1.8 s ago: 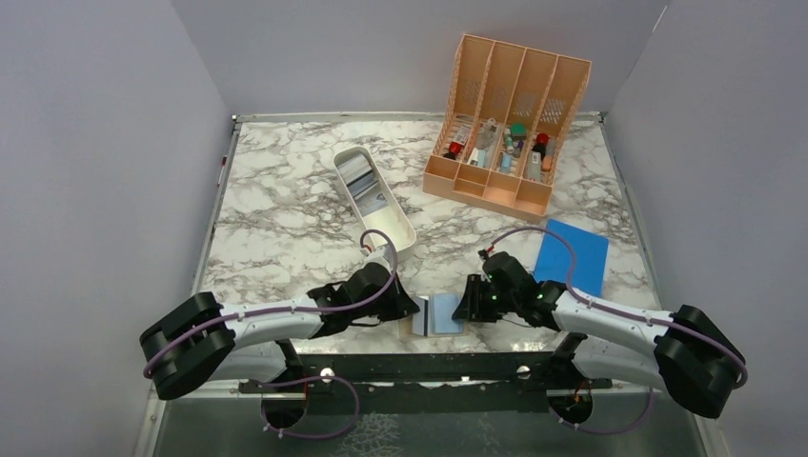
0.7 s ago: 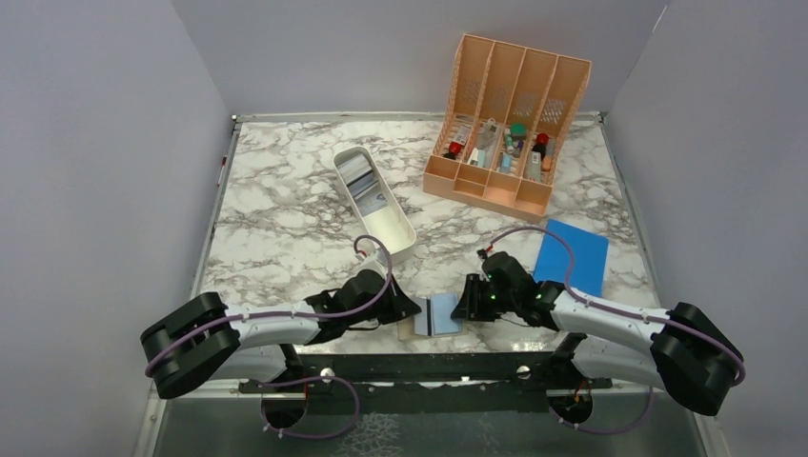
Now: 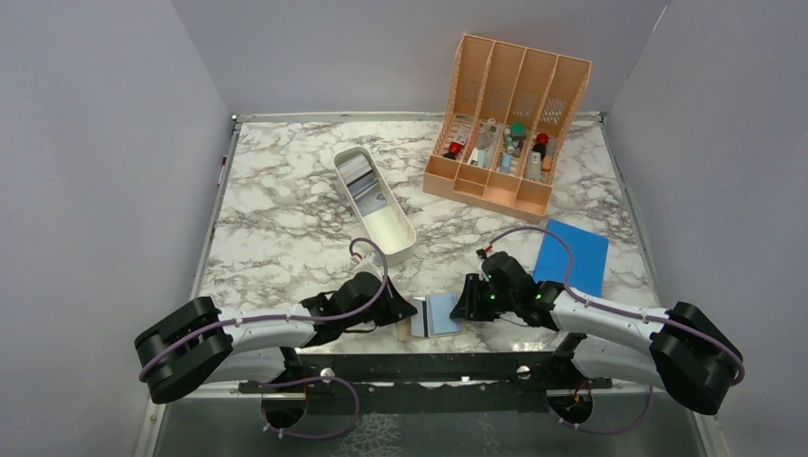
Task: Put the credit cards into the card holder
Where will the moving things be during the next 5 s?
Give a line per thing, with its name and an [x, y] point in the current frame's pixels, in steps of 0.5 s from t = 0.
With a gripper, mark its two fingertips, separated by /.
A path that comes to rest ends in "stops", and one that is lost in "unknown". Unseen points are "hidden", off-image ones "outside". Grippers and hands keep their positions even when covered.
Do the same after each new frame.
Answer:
grey credit card with black stripe: [419, 318] [422, 317] [423, 316] [424, 316] [429, 317] [428, 314] [432, 315] [435, 316] [439, 316] [443, 318] [448, 319]
robot's left gripper: [416, 309]/[416, 309] [420, 307]/[420, 307] [422, 307]/[422, 307] [421, 306]/[421, 306] [427, 307]/[427, 307] [425, 305]/[425, 305] [427, 312]/[436, 310] [426, 313]/[435, 312] [431, 312]/[440, 311] [436, 316]/[445, 315] [441, 318]/[448, 317]
robot's right gripper: [452, 315]/[460, 315] [451, 315]/[460, 315] [451, 314]/[460, 315] [452, 314]/[461, 315] [452, 315]/[461, 315] [452, 314]/[461, 315] [454, 314]/[463, 315] [460, 312]/[468, 312] [456, 312]/[463, 312] [458, 315]/[467, 315] [470, 306]/[475, 306]

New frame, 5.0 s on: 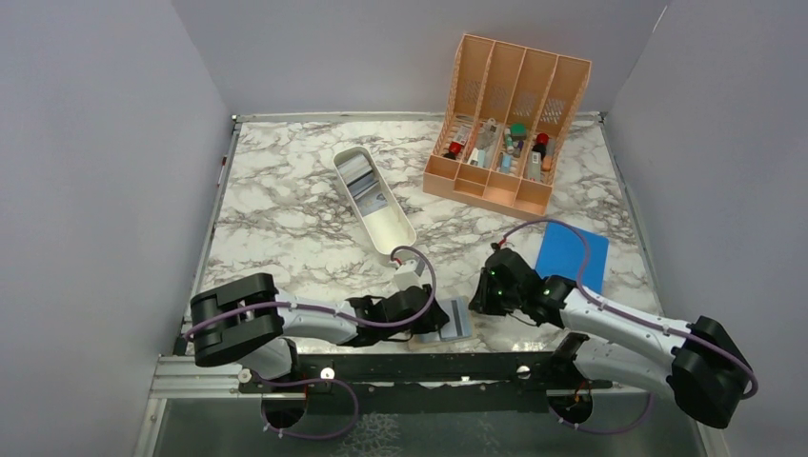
robot's left gripper: [441, 318]/[448, 317] [447, 321]/[458, 320] [445, 319]/[456, 319] [438, 317]/[442, 317] [426, 322]/[426, 322] [426, 322]/[426, 322] [429, 322]/[429, 322] [436, 320]/[436, 320] stops
robot's right gripper: [471, 306]/[475, 306] [468, 310]/[473, 311] [470, 306]/[478, 307] [459, 309]/[471, 310] [455, 318]/[468, 319] stops

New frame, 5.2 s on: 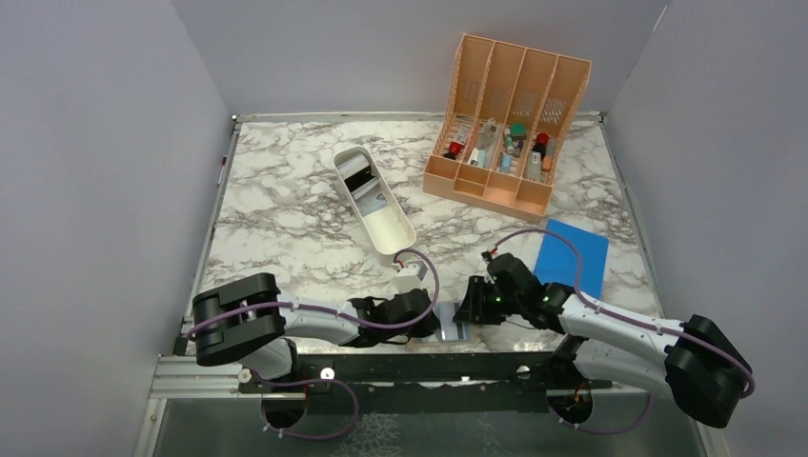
robot's left gripper: [439, 322]/[439, 322] [439, 322]/[439, 322] [439, 322]/[439, 322] [439, 322]/[439, 322] [438, 323]/[438, 323] [436, 320]/[436, 320] [426, 323]/[426, 323] [425, 325]/[426, 325] [419, 319]/[423, 319] [412, 323]/[415, 323] [415, 322]/[417, 322]

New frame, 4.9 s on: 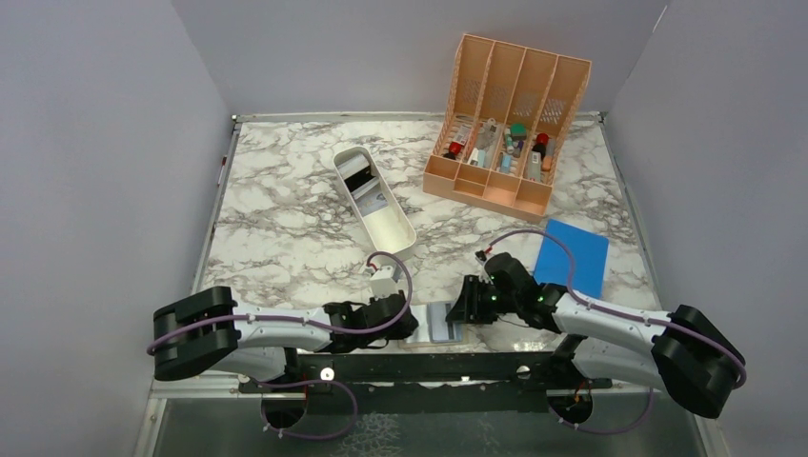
grey credit card with black stripe: [442, 322] [439, 322] [436, 322] [432, 321] [428, 321] [426, 321] [425, 321] [425, 321] [424, 321] hidden hidden
robot's left gripper: [414, 322]/[416, 322] [416, 322]/[418, 322] [416, 322]/[419, 321] [417, 321]/[419, 321] [416, 322]/[418, 322] [415, 322]/[417, 322] [415, 322]/[417, 322] [414, 318]/[418, 318] [395, 314]/[401, 313] [387, 316]/[394, 315] [397, 306]/[401, 305]
robot's right gripper: [447, 319]/[456, 320] [444, 318]/[453, 319] [441, 319]/[450, 320] [436, 317]/[444, 318] [432, 315]/[441, 317] [431, 314]/[436, 315] [433, 314]/[437, 315] [435, 315]/[440, 316] [434, 314]/[446, 315] [425, 316]/[443, 315] [420, 318]/[440, 316]

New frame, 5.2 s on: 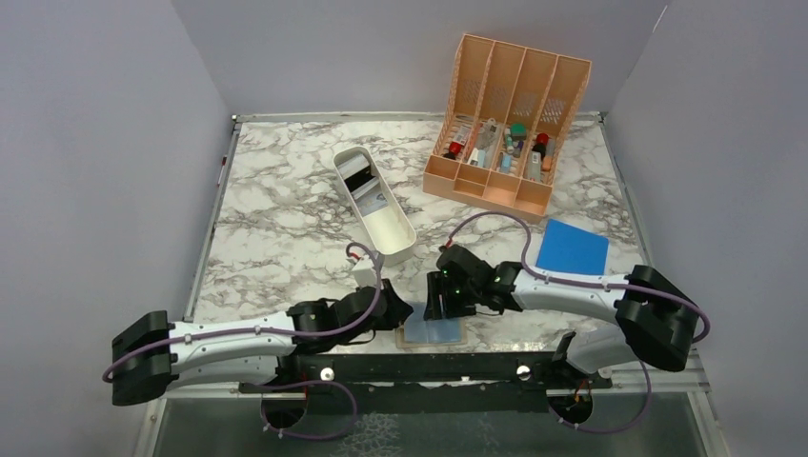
robot's left gripper: [408, 308]/[410, 308] [409, 316]/[410, 316] [418, 303]/[422, 303] [393, 206]/[409, 209] [369, 182]/[385, 195] [357, 183]/[371, 200] [357, 178]/[369, 194] [356, 174]/[365, 187] [352, 157]/[359, 168] [357, 167]/[363, 177] [364, 174]/[366, 178]
robot's right gripper: [426, 316]/[445, 314] [444, 314]/[461, 312] [450, 311]/[470, 310] [446, 305]/[471, 303] [447, 301]/[472, 297] [447, 299]/[472, 295] [410, 261]/[434, 268] [399, 236]/[418, 245] [409, 234]/[414, 236] [418, 237]/[423, 239] [425, 241]/[429, 243]

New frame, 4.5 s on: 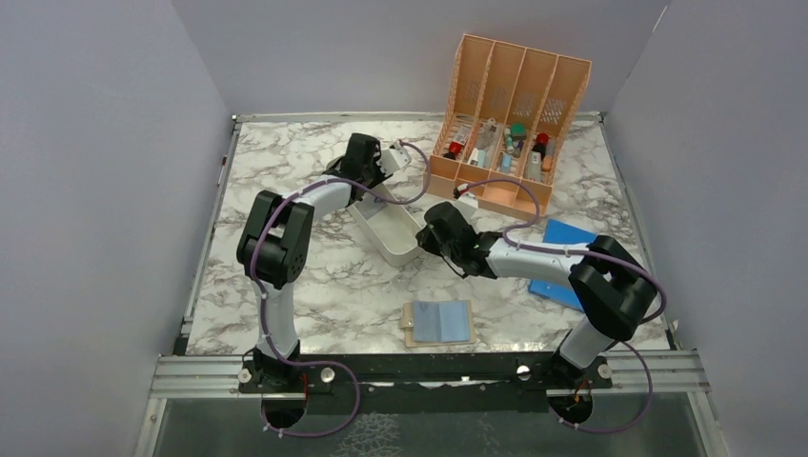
robot's left gripper: [357, 167]/[363, 177] [364, 174]/[366, 178] [367, 177]/[367, 177] [372, 172]/[372, 172] [375, 162]/[375, 162] [381, 173]/[381, 173] [377, 176]/[377, 176] [362, 168]/[374, 183] [366, 170]/[385, 195] [354, 169]/[373, 194] [353, 170]/[364, 186]

